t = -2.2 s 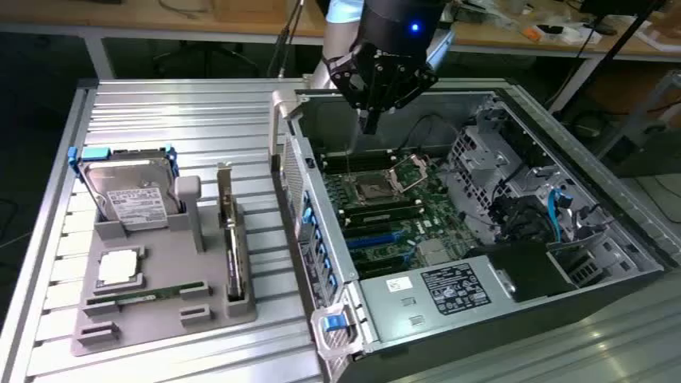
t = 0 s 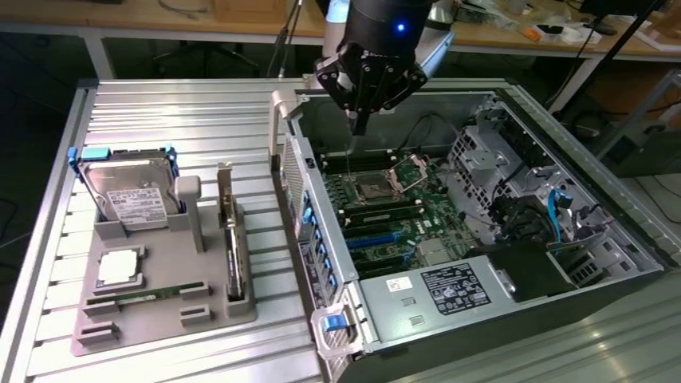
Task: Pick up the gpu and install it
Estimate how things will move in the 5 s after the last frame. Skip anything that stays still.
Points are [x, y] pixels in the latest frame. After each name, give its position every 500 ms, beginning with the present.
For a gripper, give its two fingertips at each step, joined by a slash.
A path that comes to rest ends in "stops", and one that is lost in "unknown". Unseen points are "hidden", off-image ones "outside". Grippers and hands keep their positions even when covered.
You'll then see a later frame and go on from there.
gripper: [357, 128]/[356, 128] [352, 129]/[352, 129] [348, 129]/[347, 129] [340, 129]/[340, 129] [333, 130]/[333, 130] [328, 130]/[328, 130] [324, 130]/[323, 130] [319, 131]/[319, 131] [314, 132]/[314, 132] [309, 133]/[308, 133] [302, 135]/[301, 135]

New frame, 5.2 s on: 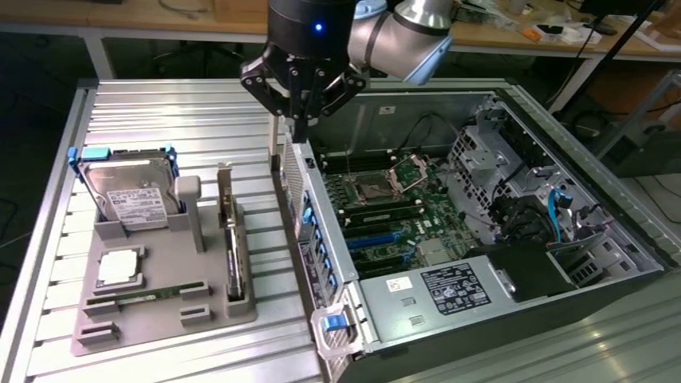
gripper: [299, 135]/[298, 135] [290, 137]/[290, 137] [282, 140]/[282, 140] [273, 142]/[272, 142] [261, 143]/[261, 143] [251, 144]/[251, 144] [242, 145]/[242, 145] [238, 145]/[238, 145] [234, 146]/[233, 146] stops

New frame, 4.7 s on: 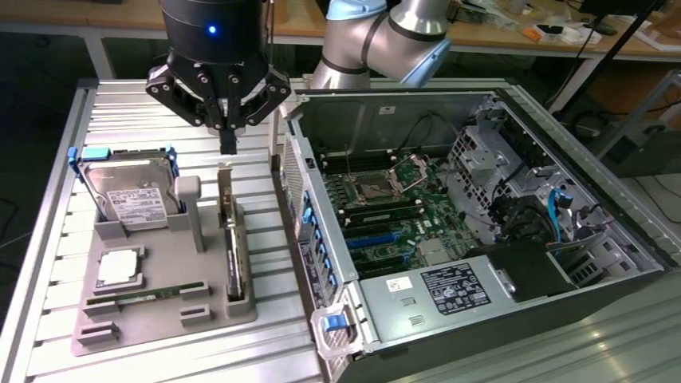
gripper: [228, 146]/[228, 146] [228, 146]/[228, 146] [228, 146]/[228, 146] [235, 146]/[220, 146] [244, 145]/[212, 146] [249, 144]/[207, 145] [249, 144]/[207, 145] [249, 145]/[207, 146] stops

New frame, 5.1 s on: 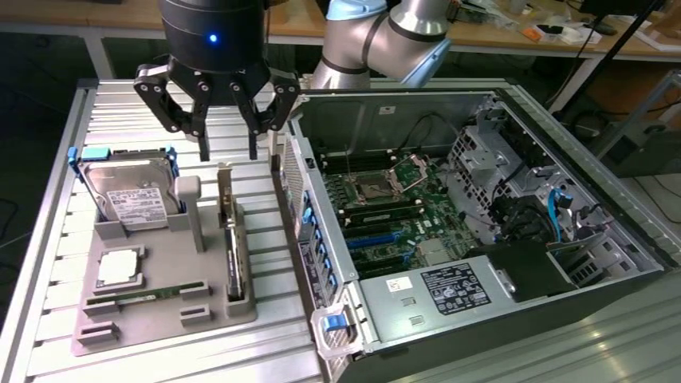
gripper: [250, 151]/[207, 152] [250, 152]/[207, 153] [250, 153]/[207, 154] [250, 155]/[207, 156] [251, 159]/[208, 160] [251, 163]/[208, 164] [251, 168]/[209, 170] [252, 173]/[209, 174] [252, 178]/[210, 179] [253, 183]/[210, 185] [254, 190]/[211, 192]

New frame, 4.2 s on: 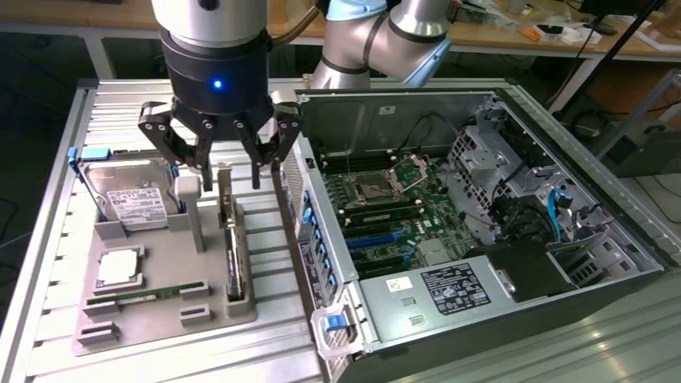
gripper: [252, 180]/[210, 182] [253, 186]/[211, 188] [254, 192]/[211, 194] [254, 197]/[212, 200] [255, 202]/[213, 205] [255, 207]/[213, 209] [255, 211]/[214, 214] [255, 215]/[214, 218] [255, 219]/[215, 222] [255, 224]/[215, 227] [255, 228]/[216, 231]

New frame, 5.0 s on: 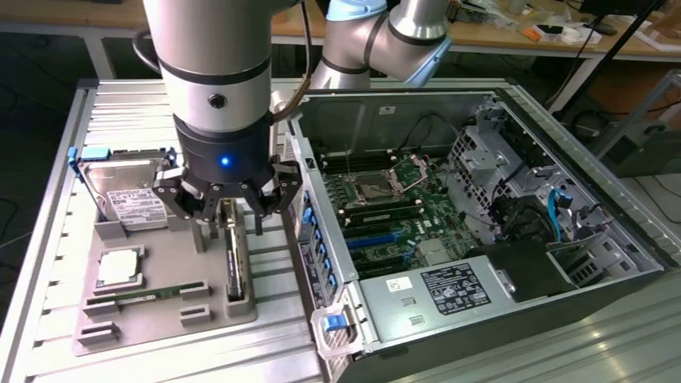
gripper: [255, 228]/[216, 231] [256, 232]/[216, 235] [256, 236]/[217, 239] [256, 239]/[217, 242] [253, 242]/[215, 244] stops

